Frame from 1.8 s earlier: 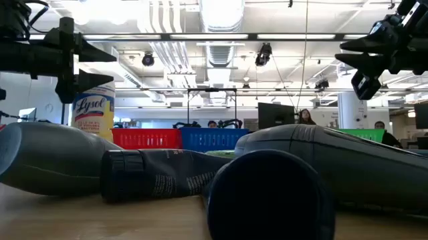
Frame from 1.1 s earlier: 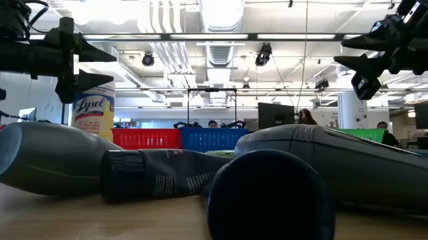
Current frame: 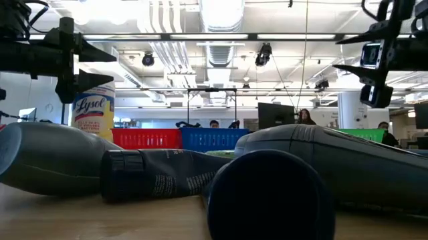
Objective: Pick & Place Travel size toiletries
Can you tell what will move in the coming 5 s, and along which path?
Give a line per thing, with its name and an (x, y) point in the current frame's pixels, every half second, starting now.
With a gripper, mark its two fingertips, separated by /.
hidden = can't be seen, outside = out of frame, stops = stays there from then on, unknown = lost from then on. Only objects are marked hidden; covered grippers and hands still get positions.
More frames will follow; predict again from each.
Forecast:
robot's right gripper: (334, 47)/(332, 65) (347, 25)/(344, 40) (405, 82)/outside (392, 114)/outside (367, 128)/(422, 138) (344, 154)/(389, 161) (354, 168)/(389, 172) (348, 175)/(360, 176) (362, 153)/(363, 153) (331, 96)/(332, 96) (332, 132)/(341, 133)

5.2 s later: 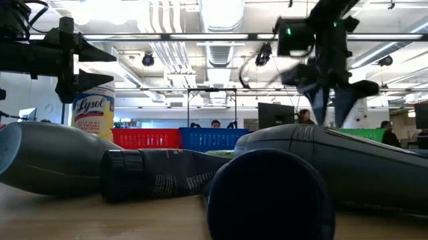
robot's right gripper: (321, 124)/(337, 127) (318, 118)/(314, 123) (299, 147)/(296, 147) (298, 167)/(297, 164) (304, 176)/(305, 175) (317, 131)/(317, 131) (325, 117)/(326, 117) (311, 126)/(326, 130) (278, 96)/(284, 105) (234, 141)/(240, 143) (239, 165)/(244, 163)

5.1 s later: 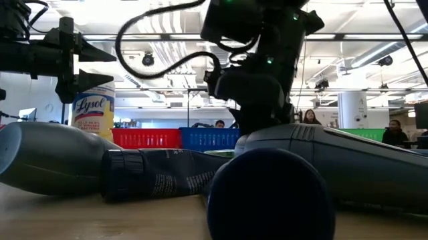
robot's left gripper: (111, 81)/(116, 64) (111, 81)/(116, 64) (112, 81)/(116, 64) (112, 81)/(116, 64) (112, 81)/(116, 64) (112, 80)/(116, 63) (112, 82)/(116, 59) (109, 93)/(115, 71) (99, 98)/(95, 84) (73, 86)/(64, 68) (71, 116)/(48, 110)
robot's right gripper: (246, 170)/(250, 169) (254, 172)/(254, 172) (302, 87)/(302, 87) (327, 138)/(329, 139) (307, 124)/(329, 128) (308, 103)/(325, 115) (364, 111)/(365, 126) (375, 117)/(375, 132) (393, 108)/(386, 122) (410, 114)/(392, 121) outside/(413, 129)

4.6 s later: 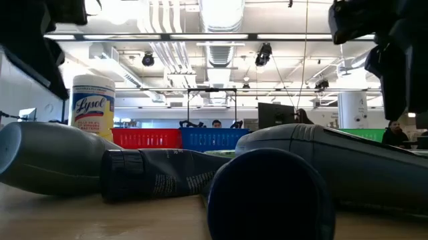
gray toiletry bottle: hidden hidden hidden hidden (135, 64) (141, 108) (146, 148) (146, 152) stops
gray toiletry bottle: (62, 159) (62, 159) (62, 159) (62, 159) (62, 159) (62, 159) (62, 159) (62, 159) (63, 159) (85, 138) (146, 71)
navy tube with white text: (166, 174) (166, 174) (166, 174) (166, 174) (166, 174) (166, 174) (166, 174) (168, 171) (175, 167) (194, 161) (194, 161)
robot's left gripper: (66, 97)/(57, 81) (73, 121)/(49, 119) (72, 162)/(53, 170) (63, 164)/(50, 165) (132, 72)/(147, 56) (139, 120)/(161, 109) (139, 87)/(162, 50) (71, 116)/(111, 73) (62, 187)/(99, 192) (76, 160)/(97, 160) (150, 91)/(170, 84)
robot's right gripper: (416, 114)/(394, 120) outside/(411, 128) outside/(412, 129) outside/(414, 129) (403, 109)/(397, 115) (400, 121)/(403, 124) (399, 121)/(402, 124) (419, 124)/(410, 126) (425, 125)/(414, 126) (427, 121)/(419, 124) (414, 118)/(415, 122)

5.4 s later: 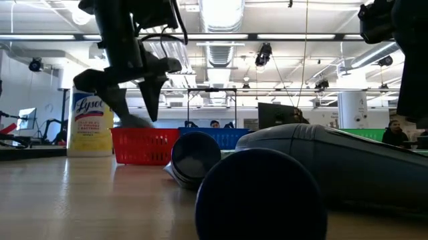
gray toiletry bottle: (137, 128) (140, 144) stops
small green bottle: hidden hidden hidden hidden hidden hidden hidden hidden hidden (343, 128) (280, 110)
robot's left gripper: (132, 124)/(157, 120) (164, 88)/(186, 68) (142, 65)/(149, 23) (125, 72)/(123, 37) (97, 84)/(91, 58) (107, 77)/(111, 49) (113, 77)/(114, 51) (122, 69)/(124, 40) (120, 72)/(121, 44) (121, 72)/(120, 46) (131, 67)/(129, 42)
robot's right gripper: (403, 116)/(412, 122) (422, 119)/(425, 125) (408, 135)/(397, 140) (402, 179)/(389, 174) (366, 147)/(364, 149) (279, 103)/(289, 108) (266, 114)/(288, 125) (388, 126)/(374, 140) (360, 187)/(359, 186) (336, 118)/(341, 123) (275, 113)/(288, 119)

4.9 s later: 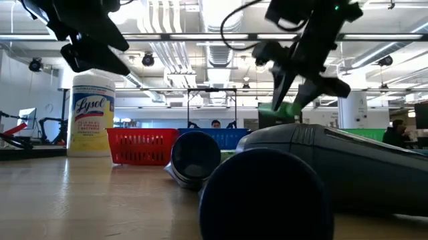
small green bottle: (237, 161) (237, 161) (237, 161) (237, 161) hidden (244, 94) (248, 58) (253, 35) (252, 36) (274, 86) hidden
robot's left gripper: (130, 69)/(129, 44) (145, 72)/(133, 47) (209, 130)/(207, 127) (222, 169)/(228, 178) (235, 172)/(241, 179) (233, 125)/(238, 124) (237, 66)/(242, 61) (245, 45)/(252, 40) (243, 46)/(251, 43) (217, 69)/(226, 69) (176, 110)/(178, 106)
robot's right gripper: (276, 110)/(288, 115) (270, 105)/(292, 115) (335, 90)/(355, 103) (347, 83)/(366, 97) (347, 86)/(366, 100) (342, 59)/(351, 84) outside/(289, 35) (260, 8)/(276, 46) (258, 27)/(264, 41) (273, 75)/(279, 80) (275, 107)/(285, 108)

